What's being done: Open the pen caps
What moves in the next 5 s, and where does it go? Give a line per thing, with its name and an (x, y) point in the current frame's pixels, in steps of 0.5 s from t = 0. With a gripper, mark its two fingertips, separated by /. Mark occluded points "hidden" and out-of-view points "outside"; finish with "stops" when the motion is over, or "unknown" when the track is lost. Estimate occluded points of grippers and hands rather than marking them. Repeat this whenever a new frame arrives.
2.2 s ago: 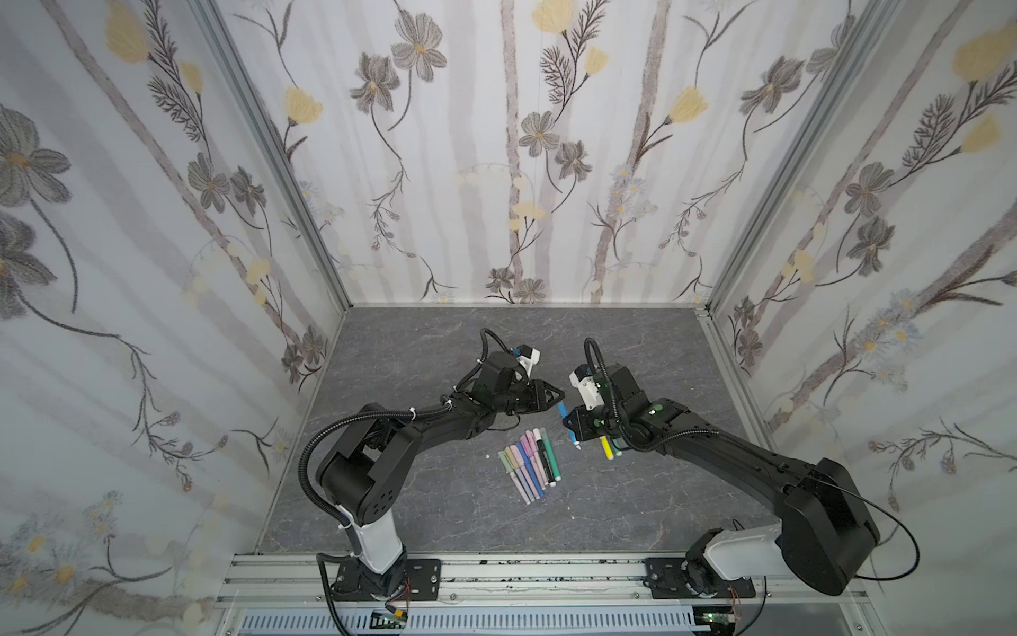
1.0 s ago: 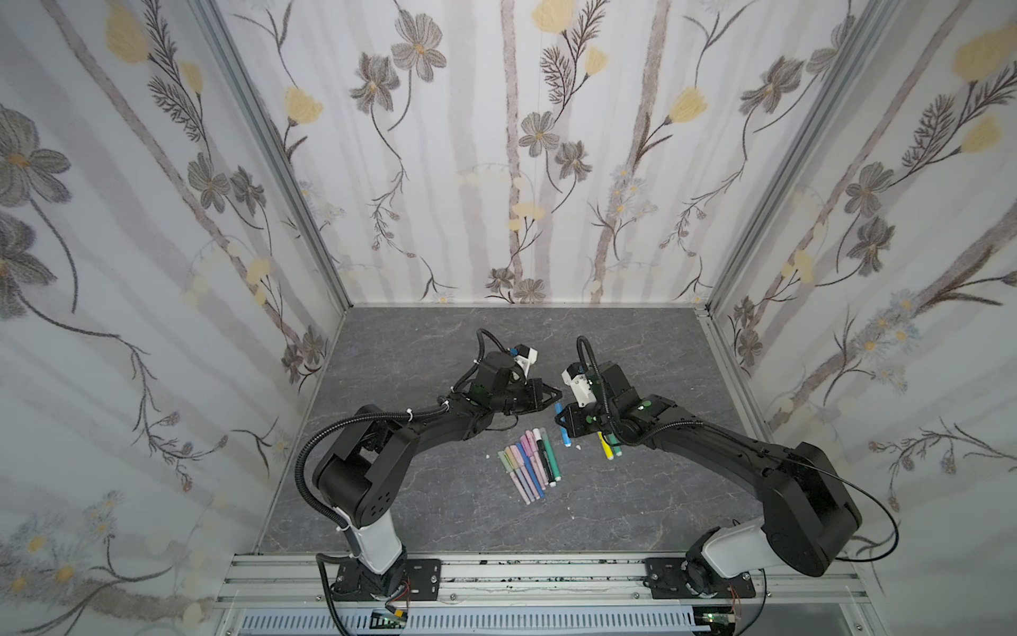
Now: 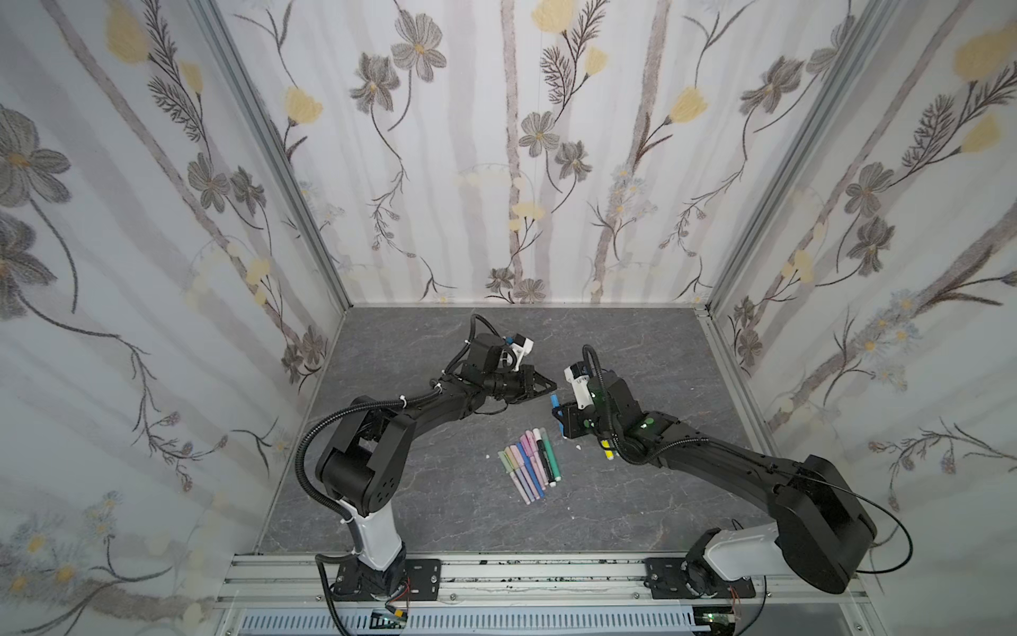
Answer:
blue highlighter: (561, 418) (561, 431) (574, 452) (591, 447) stops
clear pen cap: (555, 388) (539, 367) (515, 347) (482, 363) (477, 375) (478, 377) (480, 378) (491, 378) (500, 379) stops
left gripper: (556, 385)/(555, 390) (540, 364)/(539, 369) (516, 343)/(515, 348) (484, 360)/(482, 365) (478, 372)/(477, 377) (479, 375)/(478, 379) (481, 377)/(480, 382) (491, 377)/(489, 382) (498, 376)/(496, 382) (496, 374)/(492, 381) (488, 372)/(485, 379)
right gripper: (555, 415)/(564, 413) (556, 434)/(564, 431) (569, 453)/(577, 450) (586, 450)/(594, 447) (590, 448)/(601, 445) (586, 444)/(598, 441) (583, 438)/(595, 435) (582, 435)/(594, 432) (578, 441)/(591, 438) (564, 448)/(577, 445) (545, 460)/(558, 455)

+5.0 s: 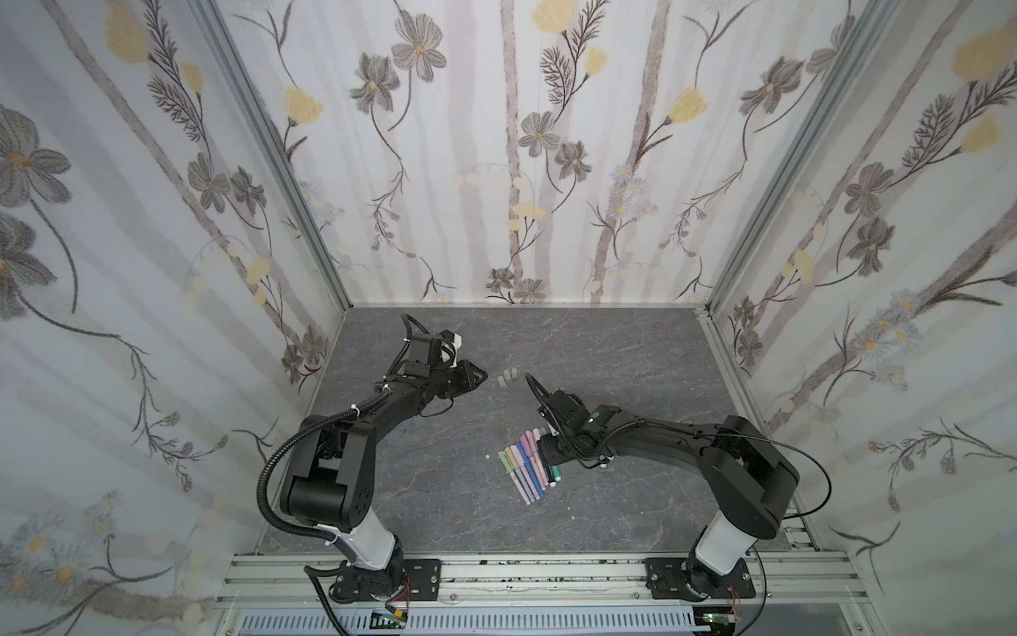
green highlighter: (550, 455) (554, 453) (566, 455) (569, 421) (567, 417) (567, 418) (566, 418) (566, 418) (567, 426) (570, 440) (579, 445)
clear pen cap: (543, 434) (545, 433) (555, 434) (561, 397) (558, 391) (559, 394) (560, 393) (561, 392) (556, 385) (547, 374) (513, 379)
left gripper: (488, 372)/(485, 378) (486, 377)/(483, 383) (497, 375)/(493, 382) (536, 398)/(533, 404) (558, 396)/(555, 404) (563, 391)/(560, 397) (565, 390)/(563, 396) (566, 389)/(564, 393) (560, 382)/(558, 387) (549, 371)/(547, 376) (515, 376)/(513, 381)
right gripper: (545, 460)/(558, 455) (549, 460)/(559, 456) (562, 460)/(570, 456) (566, 424)/(575, 421) (563, 420)/(572, 417) (562, 420)/(571, 417) (561, 420)/(570, 417) (560, 420)/(570, 417) (561, 429)/(571, 426) (565, 446)/(575, 442) (576, 449)/(584, 446)

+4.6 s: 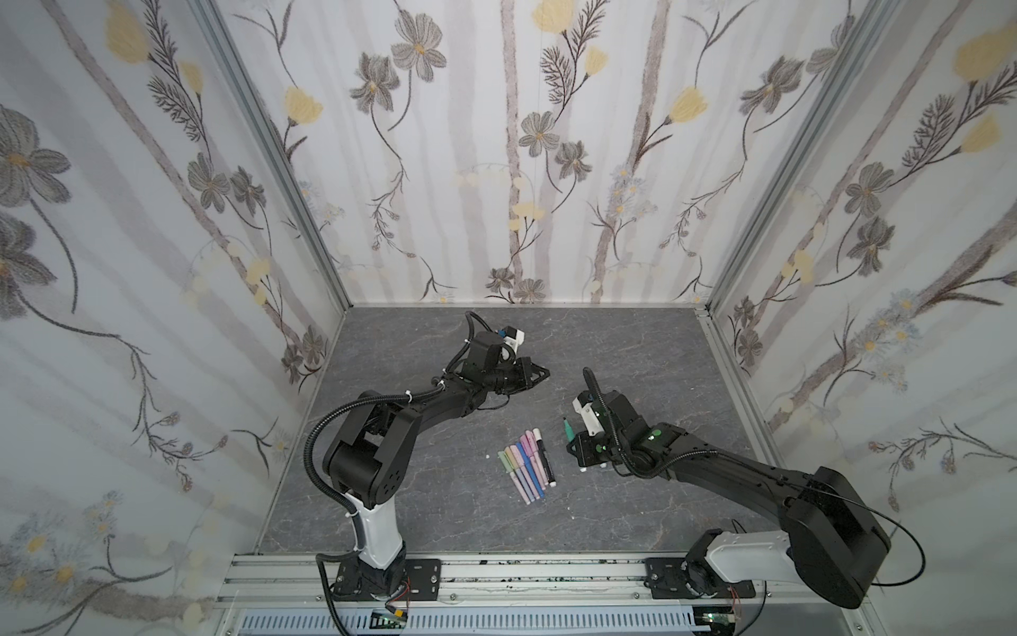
clear pen cap: (548, 374) (501, 380) (471, 390) (465, 397) (468, 397) (477, 393) (489, 388) stops
left gripper: (550, 370)/(548, 375) (502, 378)/(501, 383) (473, 387)/(471, 392) (467, 395)/(465, 400) (470, 395)/(468, 400) (478, 391)/(477, 396) (491, 385)/(489, 390) (495, 381)/(493, 386) (493, 379)/(490, 384) (488, 378)/(485, 385) (484, 386)/(480, 392)
right gripper: (569, 448)/(578, 445) (578, 450)/(586, 446) (582, 449)/(591, 446) (582, 450)/(591, 447) (579, 451)/(590, 448) (577, 445)/(590, 442) (578, 440)/(591, 437) (574, 446)/(586, 443) (557, 453)/(570, 450) (543, 461)/(556, 458) (543, 461)/(554, 458)

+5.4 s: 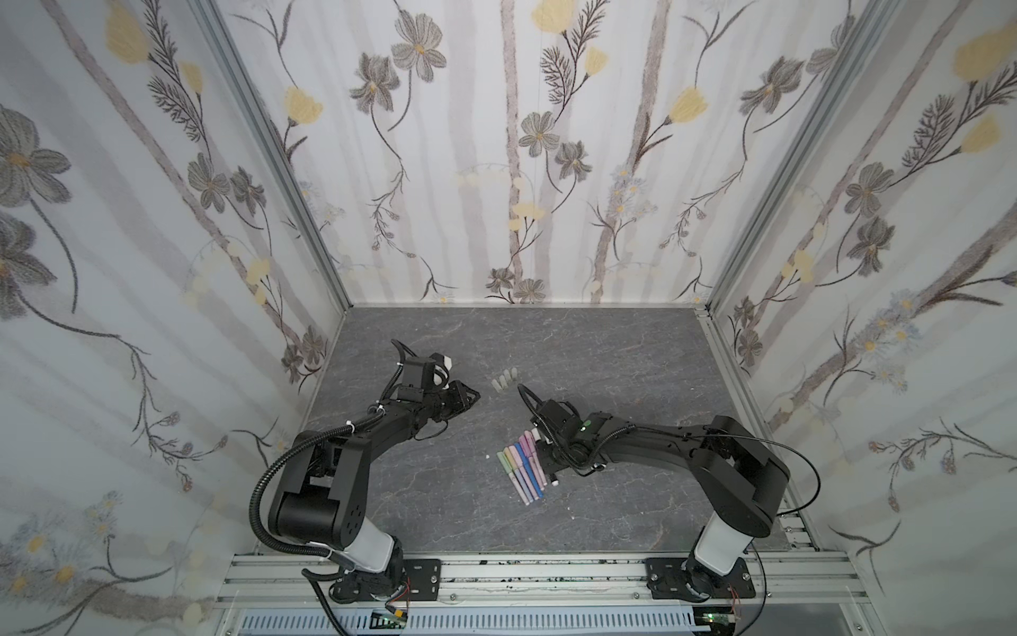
black marker: (545, 458) (549, 455) (563, 446) (568, 435) (566, 426) (566, 425) (566, 425) (565, 424) (564, 422) (566, 444) (571, 451)
white pen cap: (537, 434) (537, 433) (552, 424) (558, 412) (556, 401) (556, 399) (558, 398) (559, 397) (558, 393) (540, 367) (507, 369)
left gripper: (480, 393)/(477, 399) (482, 394)/(479, 400) (498, 393)/(495, 400) (527, 396)/(523, 402) (556, 400)/(553, 407) (560, 395)/(557, 403) (562, 393)/(560, 399) (563, 392)/(561, 397) (561, 388)/(560, 393) (543, 362)/(541, 367) (510, 364)/(509, 369)
right gripper: (543, 461)/(553, 458) (546, 460)/(554, 457) (559, 450)/(567, 447) (564, 437)/(572, 434) (561, 426)/(570, 423) (561, 425)/(570, 422) (561, 424)/(569, 420) (560, 422)/(568, 419) (558, 419)/(567, 416) (560, 443)/(569, 439) (566, 451)/(574, 448)

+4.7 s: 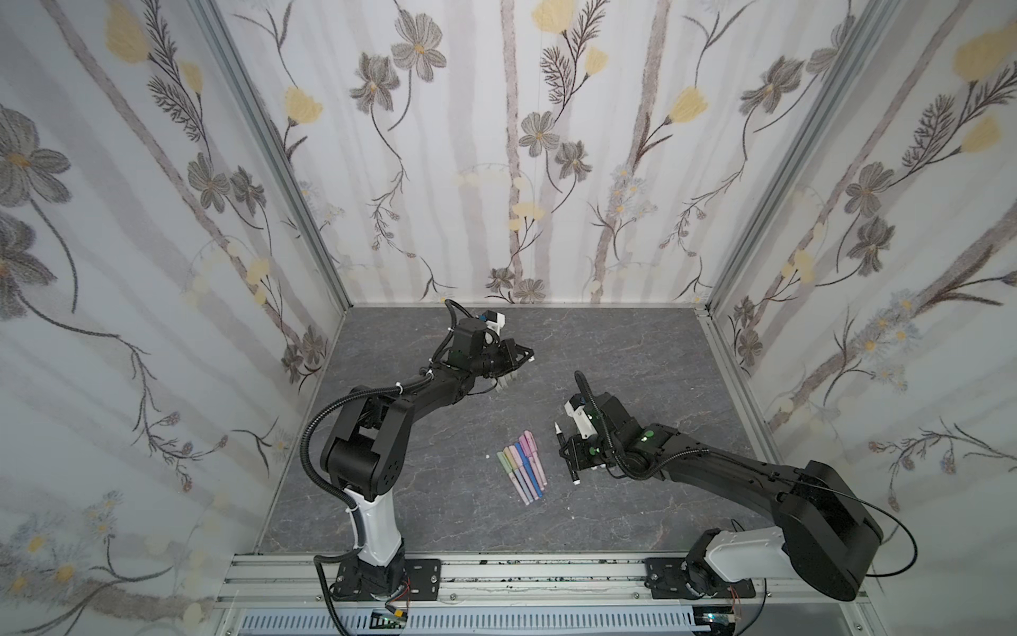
white pen cap: (531, 355) (495, 376) (473, 390) (472, 390) (471, 390) (471, 390) (472, 392) (473, 393) (479, 392) (486, 391) (493, 390)
left gripper: (534, 350)/(532, 355) (498, 372)/(497, 376) (476, 385)/(475, 390) (475, 385)/(474, 390) (474, 385)/(472, 390) (474, 385)/(472, 390) (475, 388)/(473, 392) (476, 388)/(475, 393) (481, 387)/(479, 392) (487, 386)/(484, 392) (493, 385)/(489, 391)
right gripper: (561, 455)/(570, 452) (568, 450)/(576, 447) (572, 447)/(580, 444) (572, 448)/(580, 444) (572, 448)/(580, 445) (571, 449)/(581, 445) (568, 450)/(580, 447) (571, 441)/(584, 438) stops

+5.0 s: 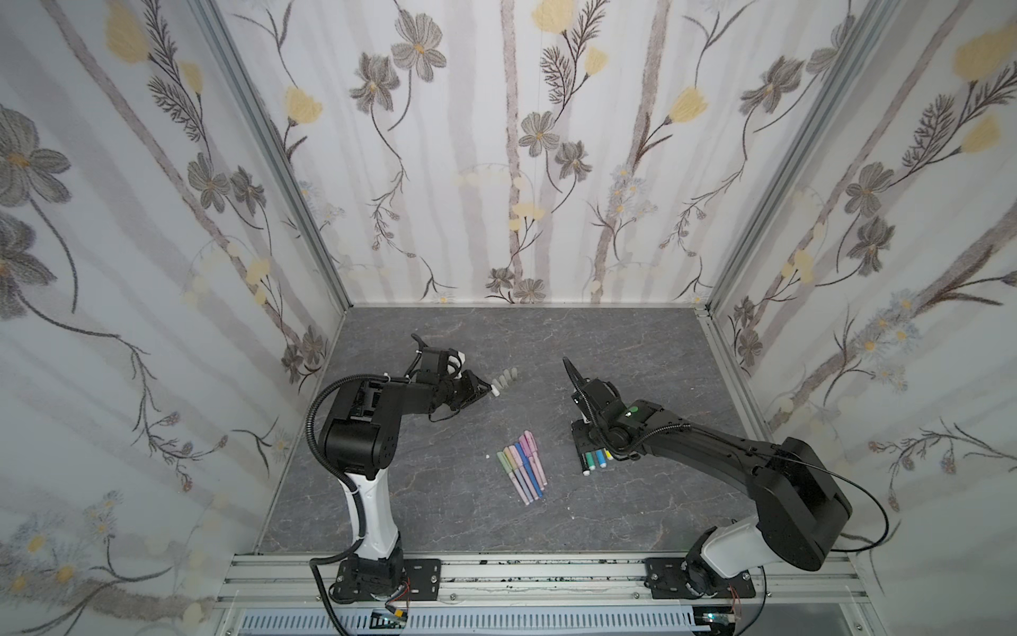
pink pen: (537, 460) (537, 460) (537, 460) (537, 460) (539, 458) (543, 456) (547, 442) (551, 427) (555, 415) stops
left gripper: (493, 385)/(489, 391) (485, 384)/(481, 391) (477, 384)/(472, 390) (469, 383)/(464, 390) (469, 383)/(464, 390) (469, 382)/(464, 390) (497, 388)/(493, 396) (526, 394)/(522, 402) (550, 398)/(546, 406) stops
right gripper: (577, 445)/(590, 442) (562, 451)/(575, 447) (547, 457)/(560, 452) (534, 463)/(547, 458) (537, 464)/(547, 460) (542, 463)/(550, 458) (546, 448)/(554, 444) (550, 434)/(558, 431) (553, 423)/(561, 420) stops

